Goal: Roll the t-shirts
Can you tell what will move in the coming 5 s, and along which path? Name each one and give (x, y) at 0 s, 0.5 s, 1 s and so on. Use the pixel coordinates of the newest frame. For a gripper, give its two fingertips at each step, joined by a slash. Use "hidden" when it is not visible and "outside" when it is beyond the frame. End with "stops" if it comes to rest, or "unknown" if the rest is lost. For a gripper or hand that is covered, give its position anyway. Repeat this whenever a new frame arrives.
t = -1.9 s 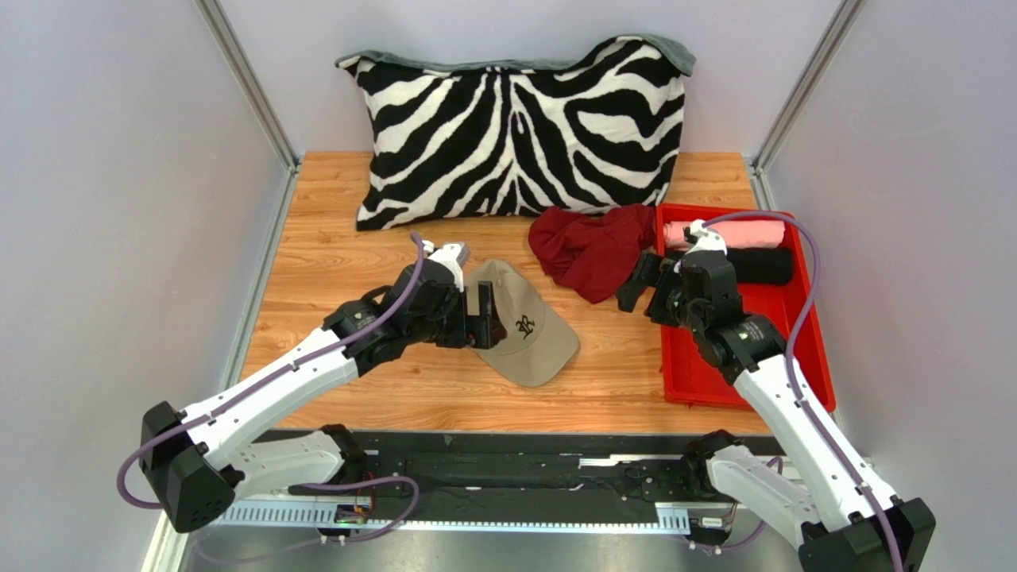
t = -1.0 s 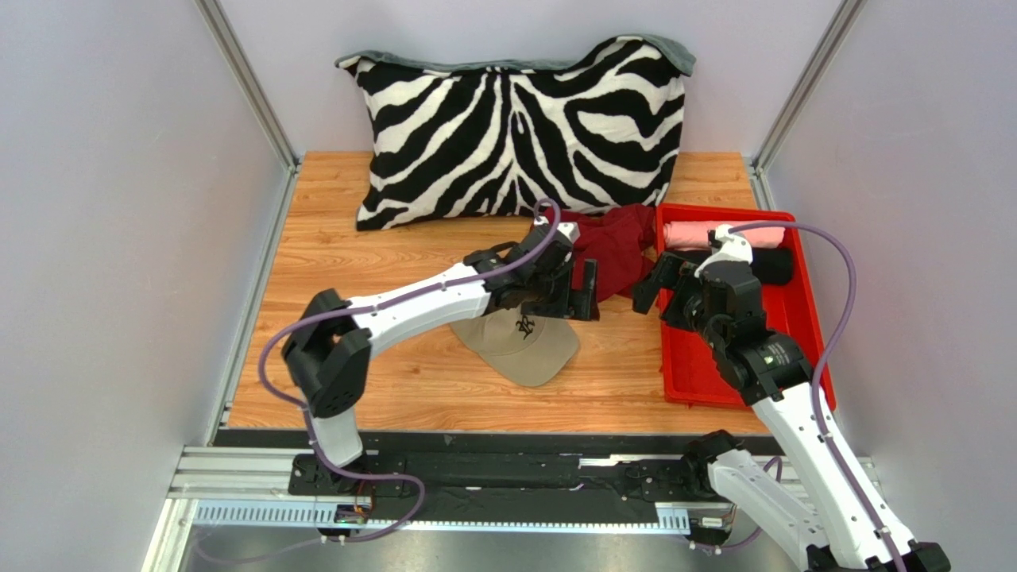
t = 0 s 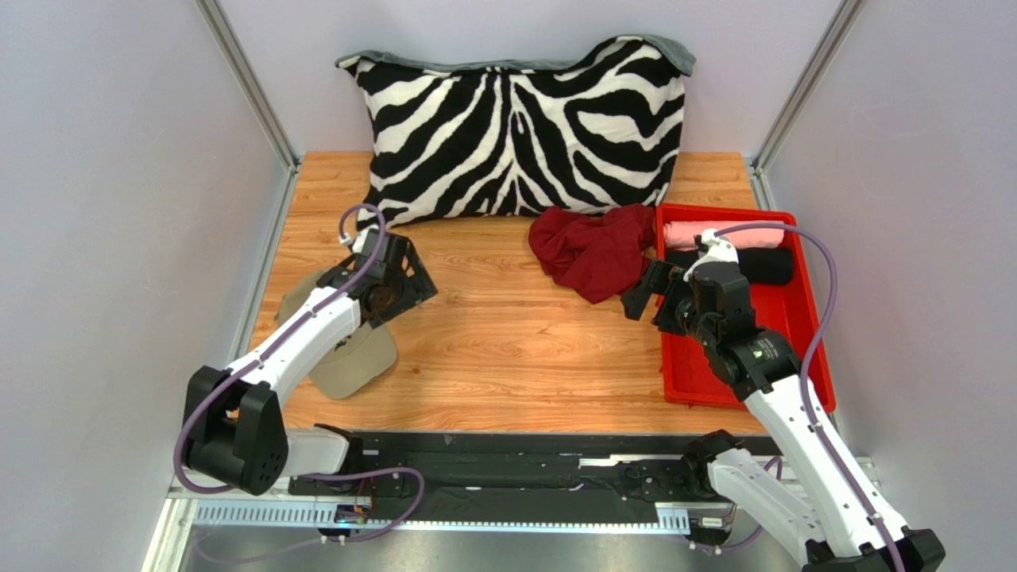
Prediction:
dark red t-shirt: (591, 249) (591, 249) (591, 250) (590, 253) (554, 283) (557, 284) (558, 288) (558, 296) (562, 295) (579, 287) (588, 284)
robot's left gripper: (394, 312)/(430, 293) (477, 313)/(515, 308) (480, 329)/(515, 326) (444, 330)/(479, 322) (438, 328)/(471, 320) (476, 331)/(509, 327) (494, 331)/(494, 331) (505, 356)/(505, 356) (516, 357)/(516, 357) (499, 280)/(517, 278) (521, 301)/(546, 297)
robot's right gripper: (625, 297)/(667, 308) (612, 284)/(654, 295) (600, 242)/(639, 251) (570, 262)/(570, 262) (559, 270)/(594, 269) (586, 260)/(620, 265) (537, 251)/(564, 252) (539, 274)/(564, 275) (562, 286)/(562, 286) (655, 256)/(655, 256) (669, 252)/(669, 252)

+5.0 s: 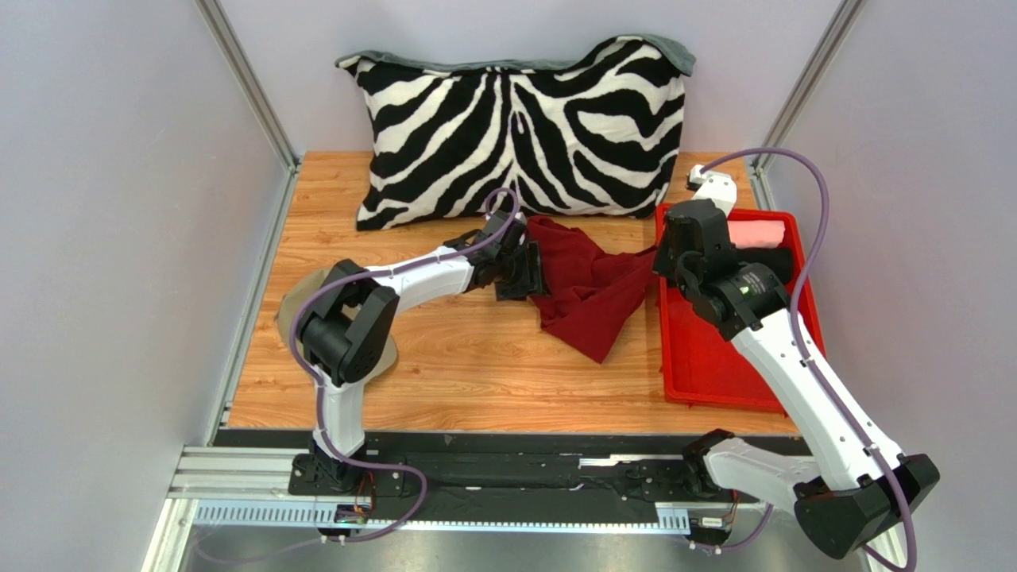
dark red t-shirt: (588, 284) (582, 254) (501, 232) (543, 308) (547, 308) (548, 308) (544, 310) (523, 283) (532, 239) (511, 224) (485, 118)
robot's left gripper: (529, 297)/(550, 293) (490, 232)/(490, 232) (438, 168)/(438, 168) (458, 315)/(474, 312) (462, 367)/(472, 364) (490, 363)/(499, 360) (471, 354)/(471, 354) (378, 263)/(378, 263) (313, 180)/(313, 180) (328, 69)/(328, 69) outside
robot's right gripper: (669, 248)/(669, 248) (650, 173)/(650, 173) (649, 125)/(649, 125) (602, 265)/(631, 272) (594, 333)/(609, 337) (590, 334)/(605, 339) (599, 325)/(599, 325) (643, 212)/(643, 212) (732, 87)/(732, 87) (671, 5)/(671, 5) outside

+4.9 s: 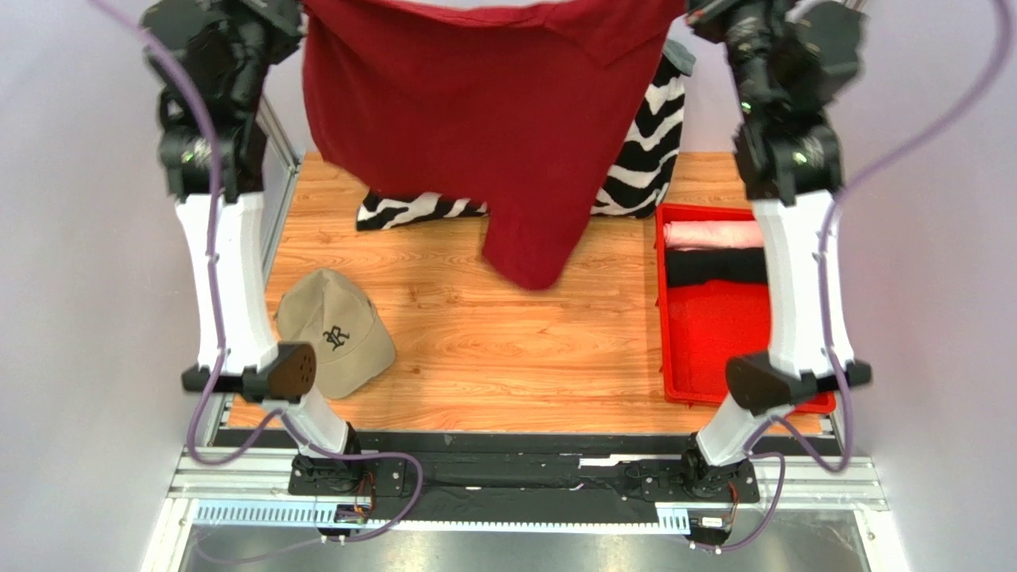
tan baseball cap: (337, 334) (337, 334) (323, 336) (300, 335) stops
dark red t-shirt: (483, 110) (500, 190) (503, 268) (491, 282) (492, 226) (473, 176) (492, 264) (495, 304) (497, 300) (503, 296) (509, 296)
robot's left gripper: outside (348, 204)/(348, 204) (376, 339)/(376, 339) (315, 331)/(315, 331) (302, 185)/(302, 185) (284, 122)/(284, 122) (322, 295)/(322, 295) (340, 359)/(347, 352) (343, 379)/(357, 363) (372, 357)/(383, 348) (382, 365)/(393, 355)
robot's right gripper: outside (656, 203)/(656, 203) (610, 330)/(610, 330) (618, 325)/(618, 325) (644, 122)/(644, 122) (677, 49)/(677, 49) (650, 271)/(650, 271) (640, 341)/(640, 341) (652, 311)/(652, 311) (669, 287)/(669, 287) (658, 282)/(658, 282)

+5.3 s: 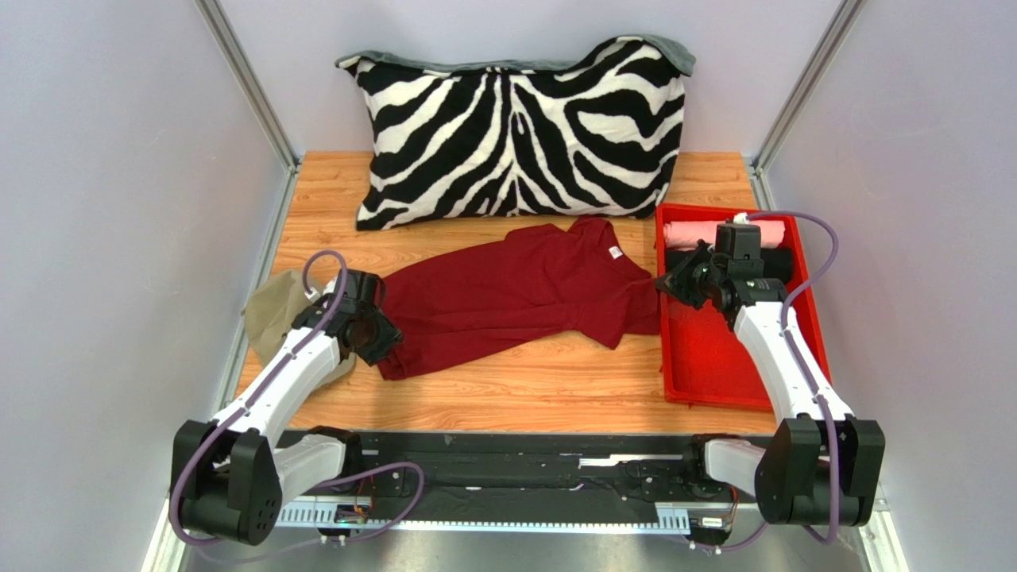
robot's left gripper: (387, 351)/(398, 340) (385, 328)/(385, 328) (344, 297)/(344, 297) (376, 391)/(376, 391) (363, 372)/(363, 372) (359, 355)/(359, 355) (358, 353)/(358, 353) (346, 357)/(366, 334) (379, 398)/(394, 378) (386, 395)/(398, 377) (377, 362)/(377, 362)
robot's right gripper: (657, 282)/(657, 282) (662, 281)/(662, 281) (680, 284)/(680, 284) (673, 309)/(673, 309) (642, 260)/(642, 260) (624, 232)/(624, 232) (617, 228)/(617, 228) (613, 224)/(625, 230) (596, 245)/(612, 252) (602, 277)/(618, 284) (598, 281)/(615, 288)

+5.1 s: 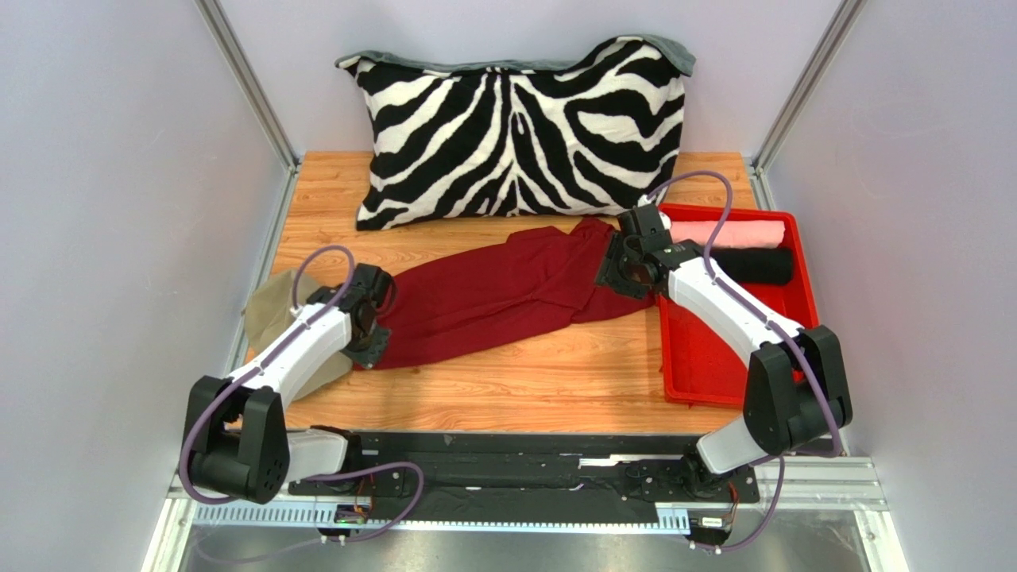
tan baseball cap: (300, 335) (287, 334) stops
dark red t-shirt: (507, 294) (485, 297) (474, 300) (480, 280) (490, 262) (485, 260) (482, 197) (488, 210) (492, 314) (490, 323) (492, 333)
robot's left gripper: (373, 359)/(373, 359) (323, 348)/(323, 348) (323, 343)/(323, 343) (316, 325)/(316, 325) (304, 291)/(304, 291) (273, 258)/(273, 258) (285, 125)/(285, 125) (273, 167)/(273, 167) (340, 375)/(340, 375) (311, 374)/(312, 371) (295, 356)/(318, 320)
robot's right gripper: (597, 283)/(614, 289) (588, 325)/(608, 332) (595, 330)/(622, 342) (603, 278)/(604, 278) (624, 186)/(624, 186) (662, 145)/(662, 145) (660, 65)/(660, 65) (686, 131)/(686, 131) (639, 340)/(639, 340) (649, 372)/(649, 372) (641, 356)/(658, 370)

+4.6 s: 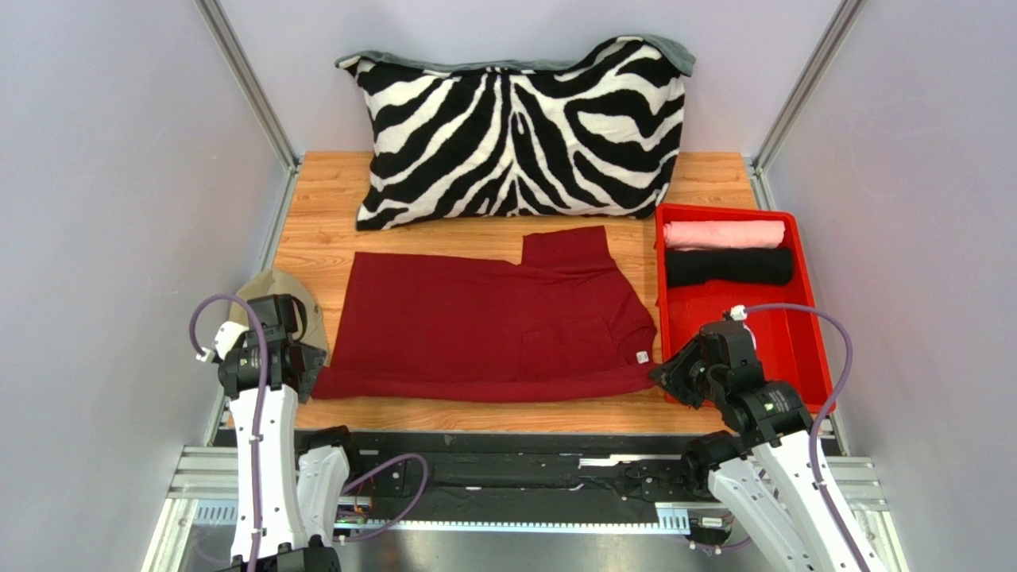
robot's left gripper: (305, 387)/(313, 367) (301, 330)/(325, 298) (339, 323)/(354, 310) (340, 373)/(347, 361) (346, 371)/(346, 371) (344, 368)/(344, 368) (343, 366)/(343, 366) (343, 366)/(343, 366) (343, 366)/(343, 366) (343, 360)/(343, 360) (340, 358)/(341, 357)
robot's right gripper: (651, 375)/(653, 377) (634, 339)/(652, 353) (604, 279)/(617, 285) (601, 300)/(614, 306) (598, 301)/(611, 307) (596, 303)/(610, 310) (596, 307)/(609, 312) (597, 319)/(608, 323) (604, 314)/(604, 314) (612, 305)/(612, 305) (616, 308)/(616, 308)

